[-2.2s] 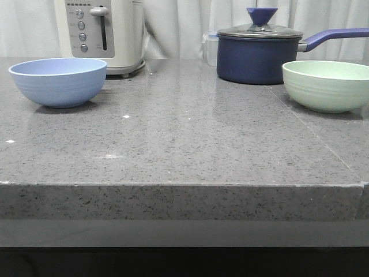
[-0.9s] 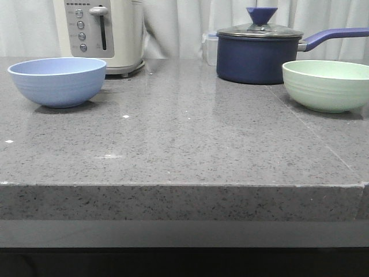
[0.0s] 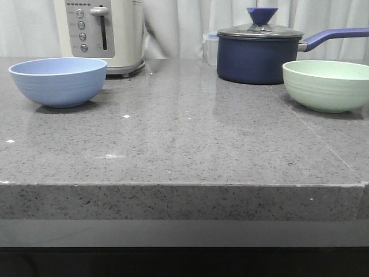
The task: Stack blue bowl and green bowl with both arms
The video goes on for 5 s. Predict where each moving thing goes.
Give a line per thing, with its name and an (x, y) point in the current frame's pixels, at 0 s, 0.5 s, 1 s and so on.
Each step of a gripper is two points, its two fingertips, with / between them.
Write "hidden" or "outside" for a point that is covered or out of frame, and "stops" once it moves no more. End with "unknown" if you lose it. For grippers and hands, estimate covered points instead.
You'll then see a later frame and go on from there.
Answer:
green bowl: (331, 86) (331, 86) (331, 86) (331, 86) (331, 85) (314, 66) (264, 57) (196, 79) (185, 90) stops
right gripper: outside outside outside (366, 51)/(368, 50) (359, 78)/(368, 78) (345, 58)/(354, 59) (295, 47)/(304, 48) (228, 71)/(237, 69) (216, 70)/(234, 67) outside (280, 87)/(272, 80)

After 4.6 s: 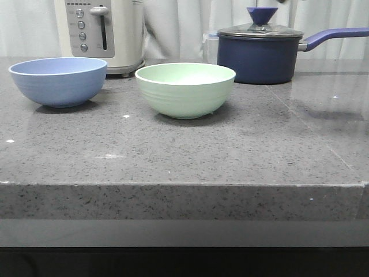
blue bowl: (58, 82) (58, 82) (58, 82) (58, 82) (58, 82) (58, 82) (58, 82) (59, 81) (104, 32) (154, 21) (189, 52)
left gripper: outside outside outside outside outside outside (41, 70)/(3, 76) (37, 77)/(17, 84) outside outside (165, 47)/(147, 51)
right gripper: outside (280, 87)/(272, 80) (267, 95)/(259, 86) (251, 106)/(243, 95) stops

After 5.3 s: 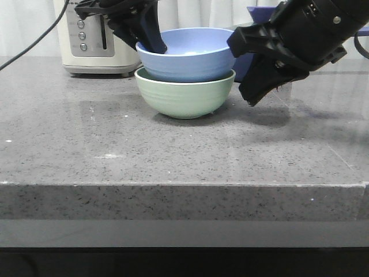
blue bowl: (187, 59) (186, 63) (185, 67) stops
right gripper: (251, 106)/(243, 95) (251, 106)/(243, 95) (251, 106)/(243, 95) (256, 104)/(247, 93) (279, 94)/(269, 83) outside outside outside outside outside outside

